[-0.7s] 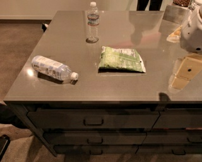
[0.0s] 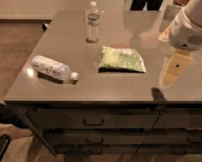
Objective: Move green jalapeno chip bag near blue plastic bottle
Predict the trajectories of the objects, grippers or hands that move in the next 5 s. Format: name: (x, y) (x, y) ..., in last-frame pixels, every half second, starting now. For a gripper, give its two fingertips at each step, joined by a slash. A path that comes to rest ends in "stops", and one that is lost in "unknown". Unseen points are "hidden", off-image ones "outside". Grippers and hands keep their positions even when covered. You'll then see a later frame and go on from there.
green jalapeno chip bag: (122, 60) (122, 60) (122, 60) (122, 60) (122, 60) (121, 60) (119, 59) (115, 57) (107, 54) (96, 54) (89, 56)
robot gripper: (163, 86)/(160, 39) (151, 79)/(149, 38) (138, 73)/(139, 38) (128, 68)/(130, 39) (124, 68)/(127, 42) (121, 67)/(123, 48) (119, 63)/(120, 53) (115, 59)/(116, 54) (108, 54)/(109, 50) (97, 54)/(98, 50) (90, 56)/(91, 51)

